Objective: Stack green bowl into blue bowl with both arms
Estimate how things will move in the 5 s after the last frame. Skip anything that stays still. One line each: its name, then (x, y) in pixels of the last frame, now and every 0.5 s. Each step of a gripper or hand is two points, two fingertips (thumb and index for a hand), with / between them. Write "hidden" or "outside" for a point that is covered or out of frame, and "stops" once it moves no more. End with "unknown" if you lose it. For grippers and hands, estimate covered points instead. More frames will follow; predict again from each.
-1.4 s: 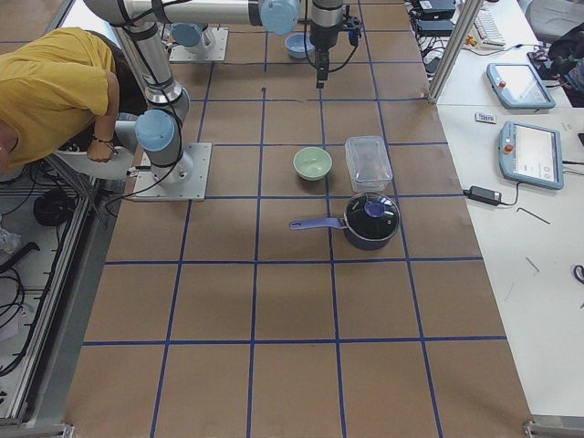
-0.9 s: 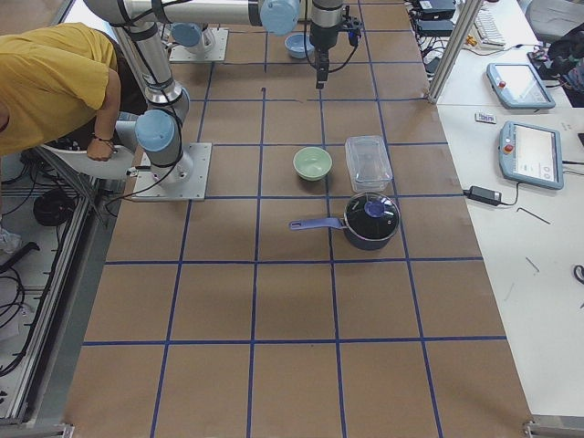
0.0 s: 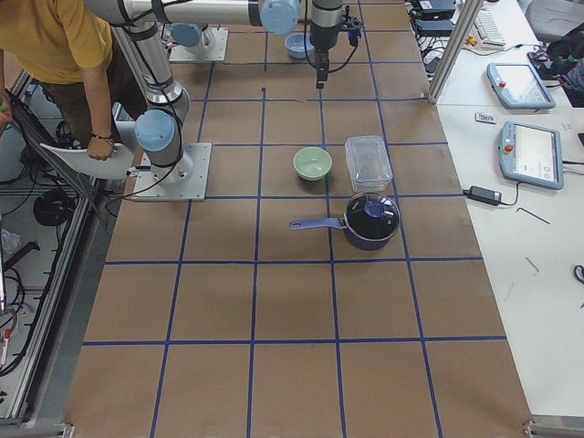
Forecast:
blue bowl: (299, 46) (299, 46) (299, 46) (299, 46) (299, 46) (299, 46) (300, 46) (302, 46) (309, 57) (317, 72) hidden
green-handled reacher tool: (3, 246) (7, 178) (12, 110) (16, 49) (17, 42) (17, 36) (14, 45) (9, 69) (7, 86) (7, 100) (3, 97)
hand on the left: (8, 120)/(2, 129) (19, 91)/(8, 101) (29, 62)/(15, 73) (38, 35)/(21, 47) (35, 26)/(21, 36) (32, 16)/(20, 25) (28, 13)/(19, 21) (23, 17)/(17, 24) (27, 19)/(20, 24) (34, 20)/(26, 23) (38, 20)/(29, 22)
hand on the right: (89, 153)/(94, 160) (99, 122)/(104, 130) (109, 91)/(114, 100) (115, 62)/(119, 72) (84, 49)/(89, 59) (52, 36)/(59, 45) (29, 44)/(37, 53) (13, 74)/(21, 83) (10, 90)/(18, 99) (12, 101)/(19, 109) (4, 99)/(12, 108)
robot's left gripper: outside outside outside outside (304, 2)/(303, 13) (302, 21)/(301, 31) (298, 34)/(299, 40) (298, 42)/(299, 43) (308, 45)/(308, 46) (311, 68)/(311, 69) (313, 81)/(313, 81)
robot's right gripper: (318, 69)/(320, 88) (318, 70)/(320, 89) (318, 70)/(320, 89) (318, 71)/(319, 89) (318, 71)/(319, 90) (319, 74)/(320, 93) (335, 98)/(335, 118) (341, 121)/(341, 140) (327, 133)/(327, 152) (320, 141)/(320, 159) (322, 148)/(321, 158)

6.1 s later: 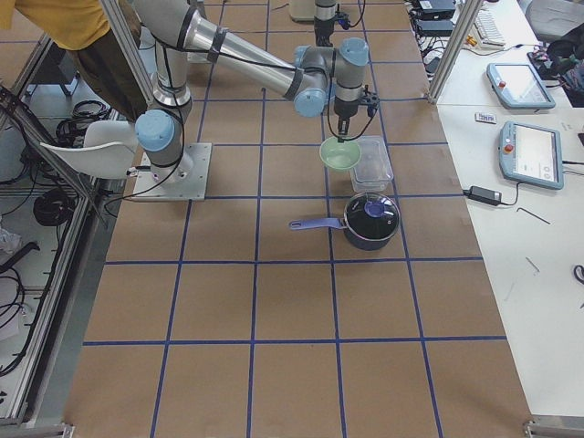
green bowl: (339, 153) (338, 121) (336, 89) (330, 82) (325, 77) (320, 77) (321, 80) (321, 84) stops
robot's left gripper: (319, 60)/(324, 68) (319, 15)/(320, 25) outside stops
robot's right gripper: (341, 142)/(340, 142) (348, 110)/(348, 111) (341, 79)/(341, 80) (337, 69)/(337, 70) (330, 70)/(330, 71) (324, 68)/(324, 68) (327, 68)/(324, 72) (349, 57)/(343, 72) (360, 63)/(354, 80) (350, 73)/(345, 92) (323, 79)/(320, 97)

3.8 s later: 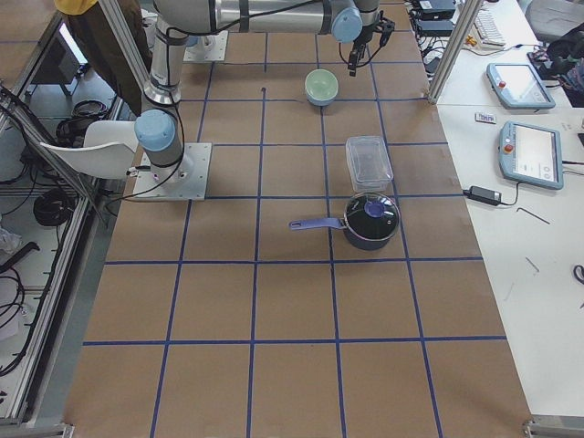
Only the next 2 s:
robot's right gripper: (360, 59)/(352, 76) (355, 65)/(350, 84) (336, 79)/(332, 97) (318, 77)/(316, 95) (315, 70)/(314, 88)

